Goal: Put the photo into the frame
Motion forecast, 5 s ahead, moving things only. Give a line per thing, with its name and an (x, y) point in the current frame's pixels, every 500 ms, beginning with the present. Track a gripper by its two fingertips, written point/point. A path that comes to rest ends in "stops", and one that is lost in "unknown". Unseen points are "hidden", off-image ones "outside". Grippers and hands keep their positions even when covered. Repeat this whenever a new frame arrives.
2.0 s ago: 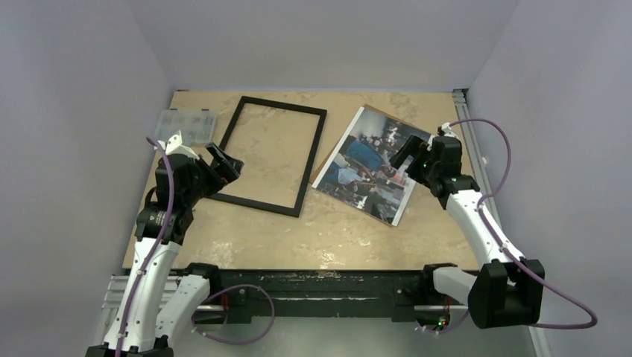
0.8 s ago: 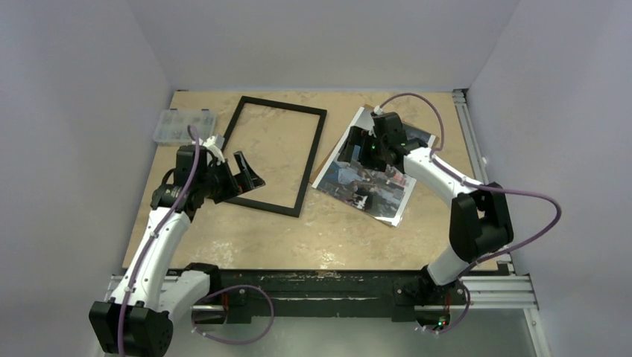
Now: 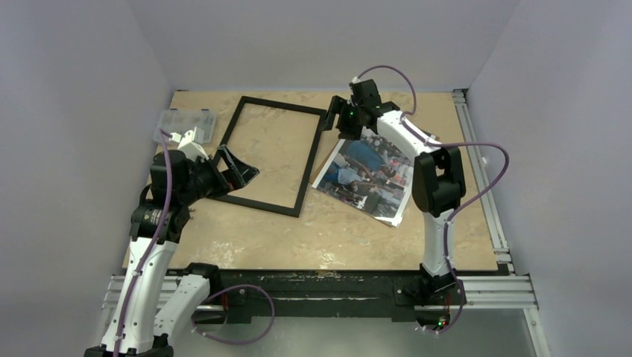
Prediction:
photo on backing board: (375, 164) (375, 164) (377, 164) (386, 167) (395, 167) (425, 169) (431, 168) stops
robot's left gripper: (234, 178)/(256, 170) (234, 178)/(256, 170) (234, 179)/(256, 170) (236, 188)/(259, 177) (248, 195)/(271, 185) (256, 196)/(280, 187) (251, 192)/(276, 184) (252, 193)/(276, 185) (263, 201)/(286, 192) (288, 198)/(314, 196) (293, 202)/(313, 204)
robot's right gripper: (321, 128)/(337, 135) (326, 139)/(326, 139) (323, 149)/(323, 149) (332, 167)/(332, 167) (350, 166)/(350, 166) (379, 170)/(379, 170) (384, 167)/(384, 167) (376, 166)/(397, 171) (372, 171)/(396, 177) (370, 192)/(393, 198) (369, 193)/(392, 200)

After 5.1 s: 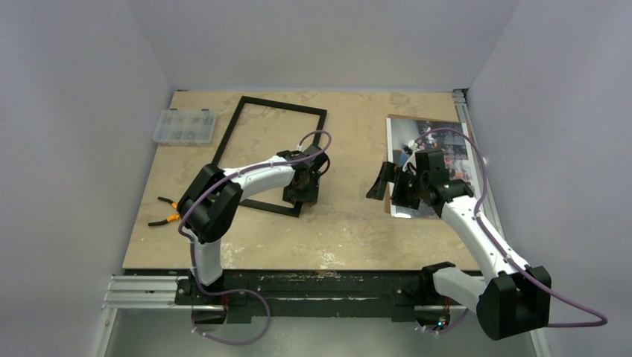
black and wood picture frame: (269, 154) (269, 156) (285, 161) (303, 166) (313, 174) (315, 179) (320, 181) (327, 181) (328, 182) (323, 181) (316, 178)
robot's left gripper: (296, 203)/(310, 204) (302, 205)/(306, 205) (319, 208)/(323, 209) (329, 216)/(333, 217) (334, 230)/(338, 232) (334, 238)/(338, 239) (315, 228)/(342, 237) (334, 206)/(364, 221) (335, 212)/(351, 223) (338, 214)/(343, 218) (331, 196)/(338, 199)
robot's right gripper: (368, 194)/(390, 201) (364, 195)/(385, 202) (355, 189)/(373, 198) (351, 176)/(364, 189) (356, 162)/(364, 175) (372, 161)/(372, 162) (375, 159)/(376, 161) (385, 153)/(387, 156) (385, 156)/(386, 158) (382, 151)/(385, 155) (381, 144)/(392, 158)

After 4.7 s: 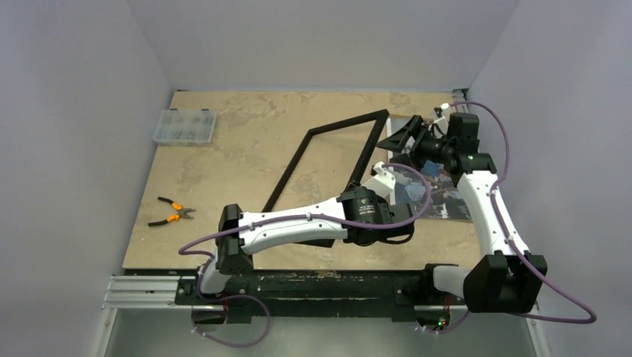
black and wood picture frame: (320, 179) (312, 176) (300, 171) (302, 169) (317, 178) (323, 185) (325, 187) (325, 187) (323, 187) (316, 174) (312, 168)
robot's left gripper: (336, 204)/(342, 208) (319, 183)/(326, 185) (283, 173)/(289, 173) (267, 177)/(272, 175) (278, 201)/(284, 200) (271, 219)/(276, 218) (269, 220)/(285, 218) (265, 184)/(293, 180) (245, 161)/(271, 157) (255, 168)/(281, 164) (258, 170)/(284, 166)
robot's right gripper: (380, 145)/(389, 158) (384, 141)/(395, 153) (383, 147)/(396, 158) (382, 162)/(397, 173) (372, 184)/(389, 192) (372, 201)/(384, 205) (372, 202)/(376, 203) (367, 201)/(380, 203) (370, 209)/(376, 210) (364, 200)/(366, 201) (357, 190)/(359, 190)

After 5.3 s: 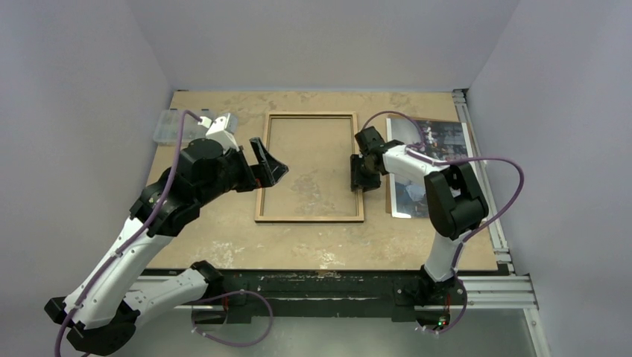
robot's left gripper: (258, 172)/(285, 168) (258, 171)/(284, 168) (269, 180)/(294, 173) (288, 189)/(314, 182) (290, 190)/(317, 183) (292, 191)/(318, 184) (292, 191)/(318, 184) (292, 190)/(318, 183) (291, 191)/(317, 184) (291, 181)/(315, 175) (311, 185)/(333, 179)
robot's right gripper: (352, 189)/(362, 189) (352, 184)/(373, 186) (386, 189)/(407, 197) (388, 196)/(408, 203) (370, 192)/(387, 200) (357, 196)/(372, 202) (353, 205)/(359, 205) (348, 206)/(351, 206) (341, 208)/(348, 207) (332, 202)/(358, 202) (382, 190)/(404, 203)

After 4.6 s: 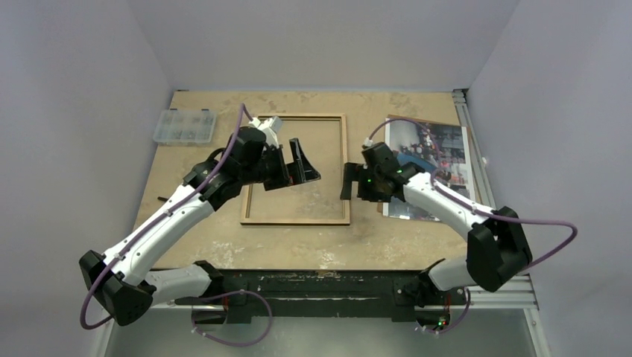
robot's left gripper: (294, 181)/(318, 175) (319, 190)/(343, 185) (350, 197)/(376, 195) (348, 197)/(375, 195) (346, 197)/(373, 195) (346, 196)/(373, 195) (348, 198)/(374, 196) (351, 203)/(376, 201) (354, 202)/(379, 200) stops
robot's right gripper: (342, 196)/(368, 199) (396, 189)/(417, 205) (407, 192)/(429, 209) (386, 192)/(408, 203) (360, 187)/(379, 198) (371, 191)/(394, 203) (425, 177)/(445, 196) (449, 184)/(468, 205) (459, 188)/(477, 208) (462, 190)/(478, 211) (469, 188)/(484, 208)

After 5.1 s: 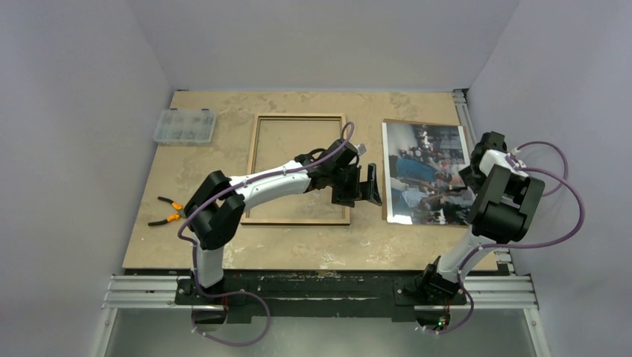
photo on backing board: (427, 173) (427, 173) (423, 172) (419, 171) (414, 171) (410, 170) stops
robot's left gripper: (356, 205)/(380, 203) (353, 208)/(377, 207) (352, 208)/(377, 206) (351, 207)/(376, 205) (346, 207)/(370, 204) (349, 205)/(372, 201) (355, 201)/(377, 197) (362, 172)/(387, 170) (354, 180)/(379, 179) (359, 187)/(383, 184) (358, 175)/(382, 172)
robot's right gripper: (469, 186)/(484, 207) (468, 182)/(481, 205) (461, 182)/(475, 204) (449, 185)/(464, 207) (439, 188)/(453, 210) (431, 187)/(445, 208) (432, 188)/(447, 208) (440, 192)/(456, 212) (439, 195)/(454, 215) (434, 192)/(449, 212) (423, 195)/(437, 213)

